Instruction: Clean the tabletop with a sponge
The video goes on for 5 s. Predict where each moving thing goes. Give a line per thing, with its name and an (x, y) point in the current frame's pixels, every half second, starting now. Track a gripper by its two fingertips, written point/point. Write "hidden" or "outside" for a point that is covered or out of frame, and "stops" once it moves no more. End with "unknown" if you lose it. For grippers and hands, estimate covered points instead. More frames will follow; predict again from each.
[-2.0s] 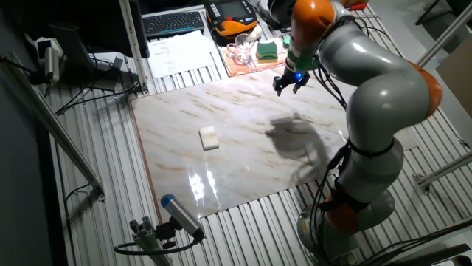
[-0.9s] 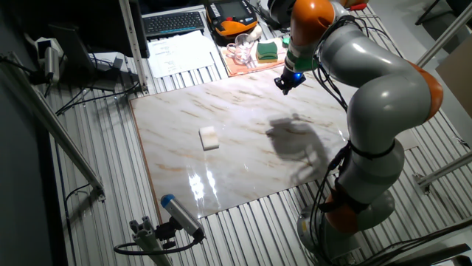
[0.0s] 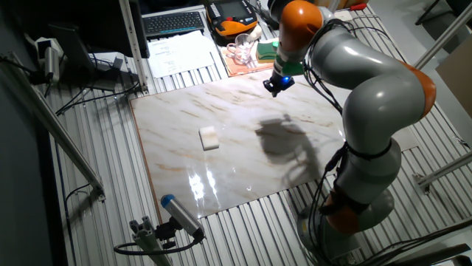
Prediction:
gripper: (274, 94)/(274, 94) (266, 96)/(266, 96) (259, 101)/(259, 101) (252, 105)/(252, 105) (250, 107)/(250, 107) (249, 110)/(249, 110) stops

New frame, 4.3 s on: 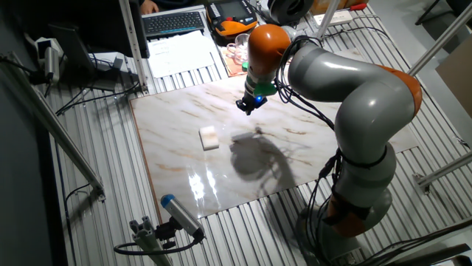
gripper: (248, 112)/(248, 112) (248, 112)/(248, 112) (246, 113)/(246, 113) (237, 116)/(237, 116) (231, 118)/(231, 118) (226, 119)/(226, 119) (221, 121)/(221, 121) (218, 123)/(218, 123) (216, 123)/(216, 123) stops

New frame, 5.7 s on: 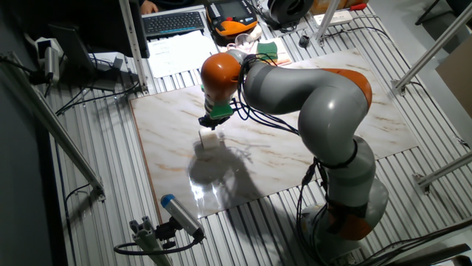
gripper: (213, 126)/(213, 126) (213, 126)/(213, 126) (213, 126)/(213, 126) (211, 128)/(211, 128) (208, 130)/(208, 130) (208, 130)/(208, 130) (204, 131)/(211, 130) stops

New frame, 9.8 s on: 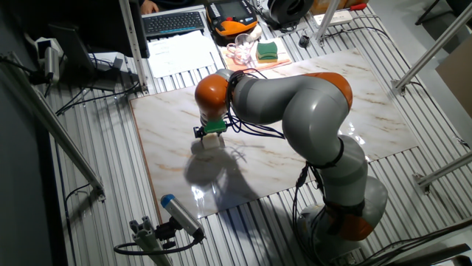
gripper: (203, 135)/(218, 132) (202, 135)/(217, 133) (204, 135)/(216, 133) (206, 135)/(213, 134) (209, 135)/(211, 134) (209, 135)/(211, 134) (209, 134)/(211, 133) (210, 134)/(212, 133) (210, 133)/(212, 132) (210, 130)/(212, 129) (211, 126)/(213, 125)

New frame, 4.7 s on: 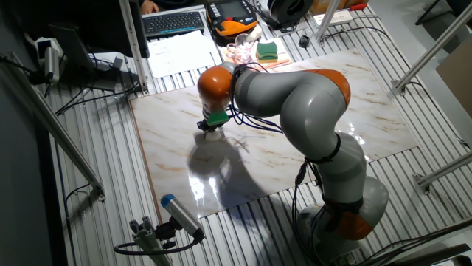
white sponge: (211, 132) (212, 128) (213, 125) (214, 122) (216, 122) (217, 124) (220, 127) (222, 127) stops
gripper: (210, 129)/(212, 128) (212, 124)/(214, 124) (211, 121)/(213, 121) (213, 119)/(215, 118) (215, 118)/(217, 118) (216, 122)/(218, 121) (219, 125)/(221, 124) (221, 124)/(223, 124) stops

